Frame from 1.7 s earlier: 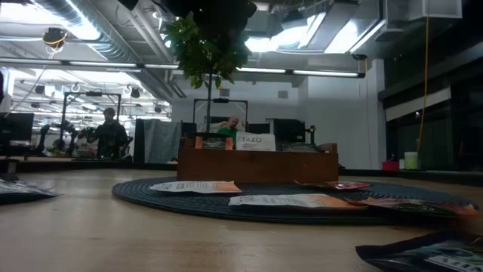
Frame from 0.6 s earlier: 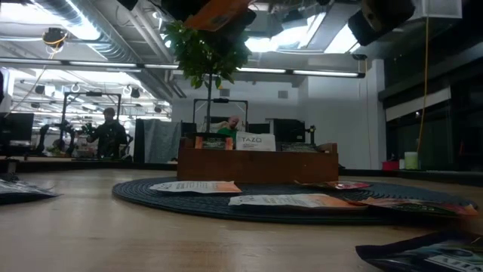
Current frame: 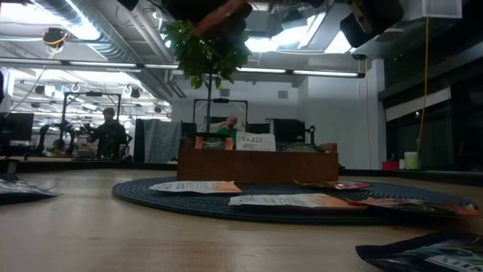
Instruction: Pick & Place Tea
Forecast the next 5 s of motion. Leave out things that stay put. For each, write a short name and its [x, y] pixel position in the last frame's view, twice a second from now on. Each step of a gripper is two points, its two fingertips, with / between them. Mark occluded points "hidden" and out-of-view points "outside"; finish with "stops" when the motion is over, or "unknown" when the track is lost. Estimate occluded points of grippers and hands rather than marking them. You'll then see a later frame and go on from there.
orange-red Ahmad tea packet: [221, 17] [227, 26] [221, 27] [214, 29] [223, 52] [220, 65] [214, 40] [209, 7] hidden hidden hidden
robot's left gripper: [247, 10]/outside [237, 7]/[237, 6] [225, 15]/[225, 15] [214, 13]/[214, 13] [222, 46]/[222, 46] [214, 54]/[214, 54] [214, 59]/[214, 59] outside outside outside outside
robot's right gripper: outside outside [252, 18]/outside [279, 63]/[265, 51] [294, 91]/[293, 91] [302, 125]/[301, 125] [277, 106]/[276, 106] [253, 23]/[253, 23] outside outside outside

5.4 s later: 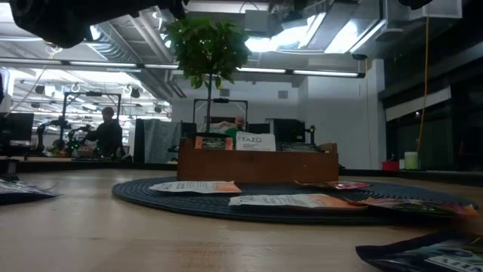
orange-red Ahmad tea packet: hidden hidden [226, 0] [227, 3] [228, 8] [229, 11] [230, 14] [230, 14] [227, 21] [228, 49] [222, 86]
robot's left gripper: outside outside outside outside outside outside outside outside outside [220, 34]/[220, 34] [214, 76]/[214, 76]
robot's right gripper: outside outside outside outside [238, 3]/[238, 3] [239, 7]/[239, 7] [239, 11]/[239, 11] [240, 11]/[240, 11] [239, 7]/[241, 16] [258, 19]/[262, 30] [269, 45]/[269, 48]

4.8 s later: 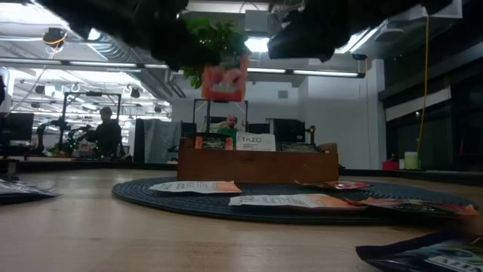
orange-red Ahmad tea packet: [225, 76] [217, 102] [215, 125] [216, 136] [215, 141] [214, 144] [213, 148] stops
robot's left gripper: [220, 60]/[220, 60] [210, 92]/[210, 92] [211, 109]/[211, 109] [212, 130]/[212, 130] [212, 131]/[212, 131] [215, 108]/[215, 107] [207, 69]/[207, 68] [196, 59]/[194, 58] [174, 39]/[169, 35] [125, 60]/[116, 56] [28, 69]/[15, 56]
robot's right gripper: [268, 45]/[270, 52] [270, 46]/[270, 47] [269, 43]/[269, 45] [269, 43]/[270, 45] [269, 44]/[270, 45] [270, 45]/[270, 47] [270, 46]/[270, 47] [270, 45]/[270, 46] [278, 47]/[277, 49] [279, 51]/[279, 53] [281, 57]/[281, 58]

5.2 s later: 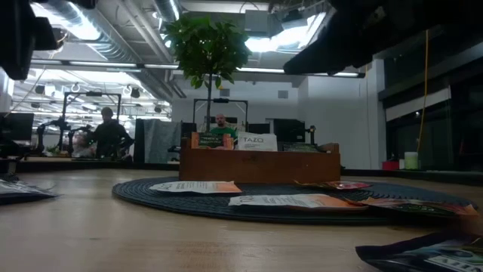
robot's left gripper: [17, 81]/[7, 71] outside outside [6, 108]/[2, 91] outside outside outside outside outside outside outside

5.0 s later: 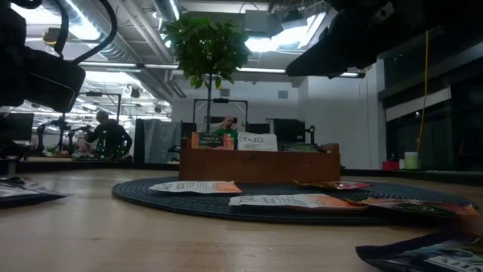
dark purple Ahmad tea packet: [17, 193] [12, 195] [22, 179] [32, 164] [100, 116] [153, 76] [196, 74] [240, 72] [257, 69] [262, 72] [263, 77]
robot's left gripper: outside outside outside [1, 143]/[1, 143] [86, 94]/[86, 94] [136, 58]/[136, 57] [183, 56]/[183, 56] [224, 52]/[224, 52] [237, 58]/[237, 58] [243, 60]/[243, 60] [244, 65]/[244, 65]
robot's right gripper: [289, 69]/[288, 70] [289, 69]/[288, 70] [289, 69]/[288, 70] [289, 69]/[288, 70] [284, 58]/[283, 60] [271, 17]/[270, 20] [269, 5]/[267, 12] [265, 6]/[262, 26] [271, 31]/[268, 47] [259, 47]/[259, 58] [258, 49]/[258, 54]

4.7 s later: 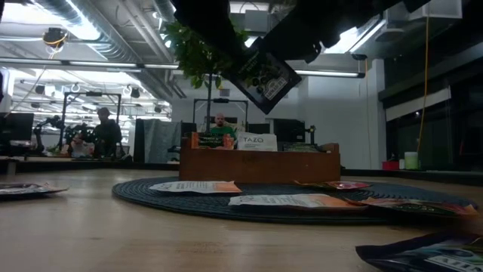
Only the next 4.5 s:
dark purple Ahmad tea packet: [263, 76] [263, 78] [264, 80] [267, 82] [291, 75] [305, 73] [311, 85] [304, 105] [301, 126] [301, 137]
robot's left gripper: [243, 62]/[243, 62] [244, 66]/[244, 66] [245, 63]/[245, 63] [231, 33]/[229, 29] [190, 21]/[190, 20] [181, 29]/[180, 29] stops
robot's right gripper: [259, 47]/[259, 57] [258, 51]/[258, 53] [260, 53]/[259, 54] [261, 56]/[261, 56] [287, 50]/[287, 50] [306, 43]/[306, 43] [322, 56]/[322, 56] [309, 87]/[309, 87] [304, 107]/[304, 107] [305, 123]/[305, 123]

